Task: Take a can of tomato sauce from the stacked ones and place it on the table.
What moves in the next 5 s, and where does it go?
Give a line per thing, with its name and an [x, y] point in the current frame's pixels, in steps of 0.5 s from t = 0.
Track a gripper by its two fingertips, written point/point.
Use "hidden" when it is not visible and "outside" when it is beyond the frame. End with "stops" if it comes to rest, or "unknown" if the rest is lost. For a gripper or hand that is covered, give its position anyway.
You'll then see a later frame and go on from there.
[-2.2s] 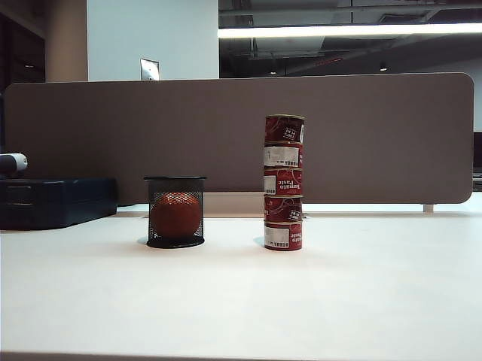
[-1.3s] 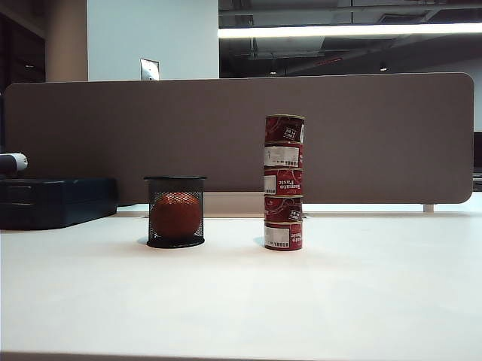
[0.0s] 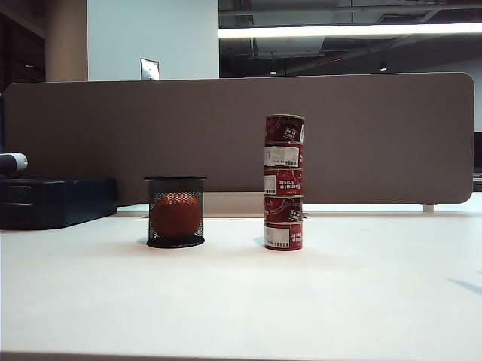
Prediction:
red tomato paste can: [285, 129] [285, 129] [285, 129] [285, 129] [285, 129] [285, 129] [285, 129] [286, 128] [294, 103] [341, 78] [405, 56]
robot's right gripper: outside outside/[418, 23] [304, 47]/[348, 74] [272, 84]/[314, 106] [259, 116]/[302, 136] [258, 120]/[300, 139] [259, 121]/[295, 137] [262, 121]/[288, 133] [267, 95]/[293, 108] [313, 74]/[340, 87] [380, 46]/[411, 58]

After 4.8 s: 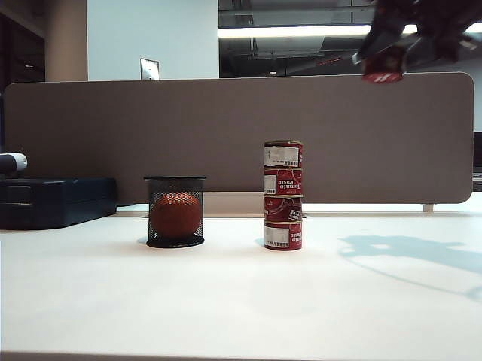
red tomato paste can: [384, 64] [436, 73] [468, 117] [479, 180] hidden [480, 252] stops
robot's right gripper: [359, 56]/[388, 67] [412, 49]/[445, 59] [440, 113]/[475, 123] [455, 176]/outside [480, 207]/outside [466, 241]/outside [447, 237]/outside [447, 190]/outside outside outside outside

